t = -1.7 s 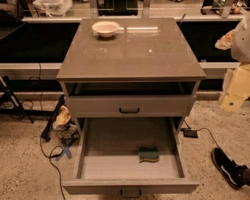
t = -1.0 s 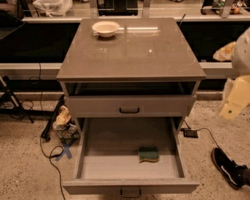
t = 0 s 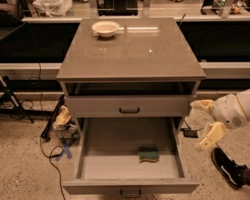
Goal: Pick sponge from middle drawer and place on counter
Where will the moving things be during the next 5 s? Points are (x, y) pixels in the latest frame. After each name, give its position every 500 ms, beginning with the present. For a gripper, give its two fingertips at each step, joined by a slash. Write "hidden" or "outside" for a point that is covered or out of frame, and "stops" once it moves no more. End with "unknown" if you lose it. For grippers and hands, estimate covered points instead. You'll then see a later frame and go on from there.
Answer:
robot gripper: (191, 104)/(198, 150) (185, 110)/(193, 154) (180, 116)/(188, 159) (175, 120)/(184, 162) (173, 120)/(181, 162) (170, 122)/(178, 163) (166, 126)/(173, 164) (163, 129)/(169, 165) (160, 131)/(166, 168) (155, 135)/(160, 172) (150, 138)/(155, 175)

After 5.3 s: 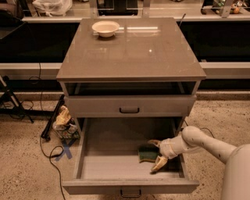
green and yellow sponge: (148, 154) (148, 156) (148, 157) (156, 151) (164, 146) (165, 145) (166, 139) (168, 125) (168, 113) (168, 100) (166, 76)
robot gripper: (148, 142)/(151, 171) (146, 147)/(148, 164) (148, 148)/(149, 163) (155, 142)/(157, 159) (162, 136)/(164, 154) (163, 135)/(166, 153) (164, 129)/(167, 147) (166, 114)/(169, 134) (166, 100)/(168, 122) (166, 87)/(168, 111) (165, 63)/(165, 87)

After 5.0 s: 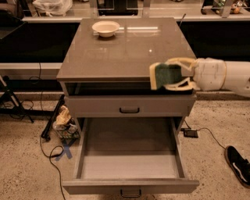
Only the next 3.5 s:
green and yellow sponge: (166, 76) (161, 51) (156, 36) (151, 37) (145, 37) (145, 41) (146, 42) (144, 53)
robot gripper: (165, 63)/(165, 87) (162, 40)/(161, 64) (157, 26)/(154, 49) (152, 27)/(148, 48) (146, 29)/(143, 47) (146, 32)/(142, 50) (146, 34)/(143, 50) (151, 28)/(145, 57)

